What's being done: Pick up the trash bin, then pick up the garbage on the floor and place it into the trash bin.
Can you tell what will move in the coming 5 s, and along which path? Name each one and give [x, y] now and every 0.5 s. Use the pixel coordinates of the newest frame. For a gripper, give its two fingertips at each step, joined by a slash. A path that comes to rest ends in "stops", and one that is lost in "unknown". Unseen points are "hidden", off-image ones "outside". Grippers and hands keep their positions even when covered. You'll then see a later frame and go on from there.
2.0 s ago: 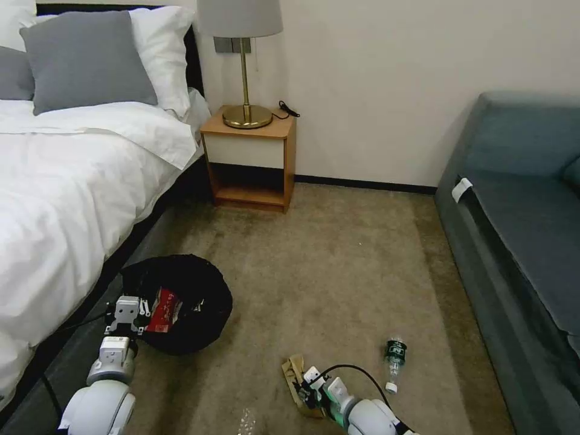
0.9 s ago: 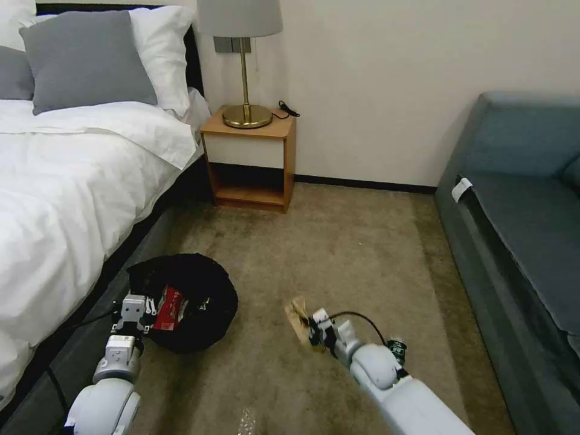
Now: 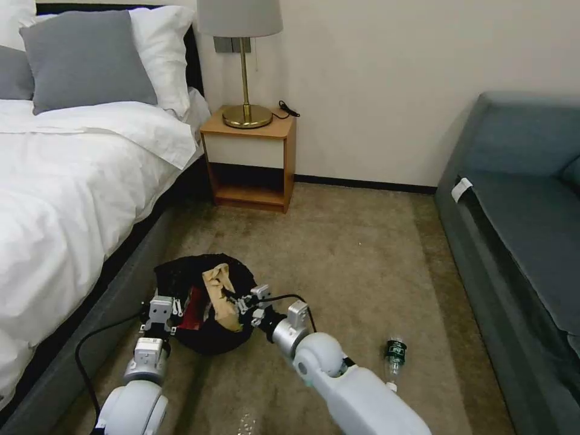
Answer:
brown paper bag: [223, 297] [223, 303] [213, 311] [205, 314] stops
robot's right gripper: [227, 293]/[227, 293] [230, 298]/[223, 301] [245, 294]/[222, 306] [286, 292]/[258, 304] [352, 297]/[323, 304] [396, 322]/[363, 321] [425, 343]/[390, 338] [415, 354]/[381, 348] [415, 362]/[385, 355] [404, 360]/[391, 357] [401, 359]/[394, 358]

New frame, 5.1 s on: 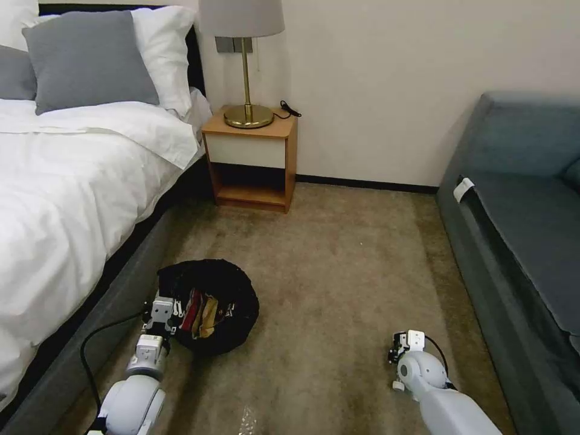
trash bin with black liner: [208, 307] [209, 306] [212, 305] [220, 303] [229, 304] [228, 306] [226, 304] [232, 294] [237, 284] [241, 273] [236, 279]
brown paper bag: [207, 316] [208, 315] [211, 313] [218, 312] [228, 314] [226, 316] [222, 314] [228, 306] [241, 297] [254, 289] [249, 290]
plastic bottle with green label: [400, 361] [374, 320] [339, 284] [276, 275] [248, 294] [239, 305] [233, 306] [239, 296] [249, 287] [260, 278] [256, 282]
red wrapper: [191, 310] [193, 309] [195, 308] [203, 307] [213, 309] [212, 311] [209, 310] [213, 302] hidden hidden hidden
robot's left gripper: [173, 287]/[176, 287] [174, 287]/[176, 287] [178, 285]/[180, 285] [184, 283]/[187, 283] [197, 284]/[200, 284] [194, 287]/[197, 287] [193, 286]/[195, 286] [194, 277]/[197, 278] [195, 268]/[197, 267] [198, 278]/[200, 277] [196, 291]/[198, 289]
robot's right gripper: [402, 357]/[395, 355] [397, 321]/[390, 320] [332, 272]/[325, 273] [266, 269]/[260, 270] [244, 287]/[238, 290] [243, 293]/[226, 300] [265, 282]/[235, 294] [336, 246]/[306, 246] [405, 269]/[376, 257] [420, 283]/[392, 268] [425, 288]/[397, 272]

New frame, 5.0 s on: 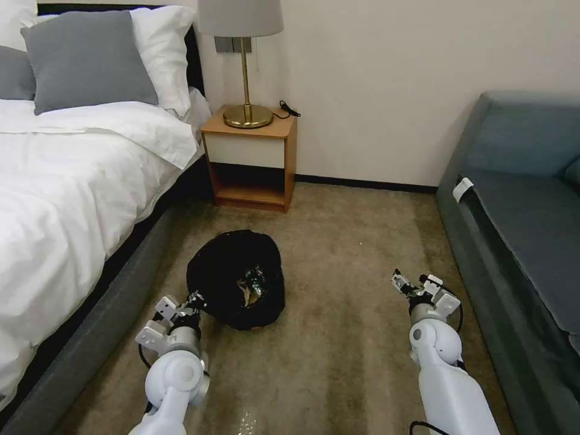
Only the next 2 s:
trash bin with black liner: [236, 279] [229, 294] stops
brown paper bag: [249, 290] [237, 299] stops
plastic bottle with green label: [256, 282] [246, 292] stops
robot's left gripper: [196, 291]/[198, 289] [188, 302]/[193, 296] [166, 297]/[189, 281] [180, 260]/[222, 264] [209, 256]/[248, 262]

